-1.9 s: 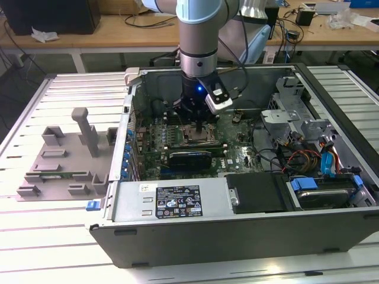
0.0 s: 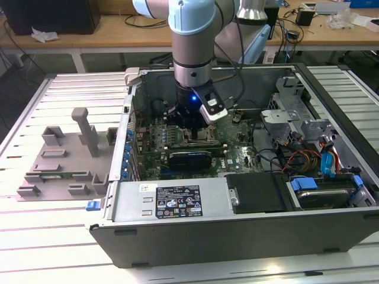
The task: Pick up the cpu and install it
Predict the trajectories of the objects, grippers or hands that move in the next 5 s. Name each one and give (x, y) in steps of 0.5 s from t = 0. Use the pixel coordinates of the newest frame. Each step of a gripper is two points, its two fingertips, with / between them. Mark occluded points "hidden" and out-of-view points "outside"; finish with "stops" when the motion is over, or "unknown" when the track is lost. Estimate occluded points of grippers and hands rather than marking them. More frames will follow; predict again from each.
gripper: (195, 137)/(194, 137) (195, 136)/(194, 136) (196, 136)/(196, 136) (196, 135)/(196, 135) (196, 133)/(196, 133) (196, 132)/(196, 132) (194, 131)/(194, 131) (189, 132)/(188, 132) (187, 133)/(187, 133) stops

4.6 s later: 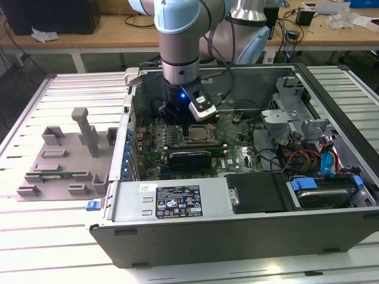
gripper: (186, 133)/(186, 133) (186, 133)/(186, 133) (186, 131)/(186, 131) (186, 127)/(186, 127) (186, 122)/(186, 122) (194, 121)/(193, 121) (199, 121)/(199, 121) (199, 121)/(199, 121) (199, 121)/(199, 121) (198, 121)/(198, 121) (194, 121)/(194, 121)

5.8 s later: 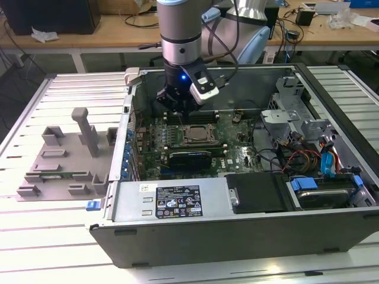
gripper: (186, 121)/(185, 121) (180, 122)/(180, 122) (176, 122)/(176, 122) (172, 120)/(172, 120) (172, 114)/(171, 114) (171, 112)/(171, 112) (171, 111)/(171, 111) (173, 111)/(173, 111) (179, 111)/(179, 111) (185, 111)/(185, 111) (194, 111)/(194, 111)

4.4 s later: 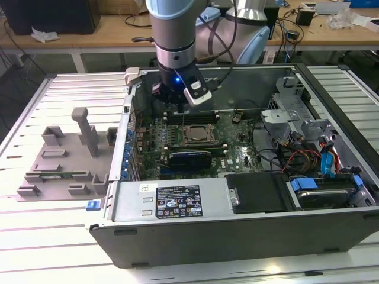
metal CPU socket lever: (184, 118) (187, 119) (189, 120) stops
gripper: (184, 111)/(183, 111) (193, 111)/(193, 111) (195, 111)/(195, 111) (196, 112)/(196, 112) (197, 113)/(197, 113) (198, 115)/(198, 115) (198, 115)/(197, 115) stops

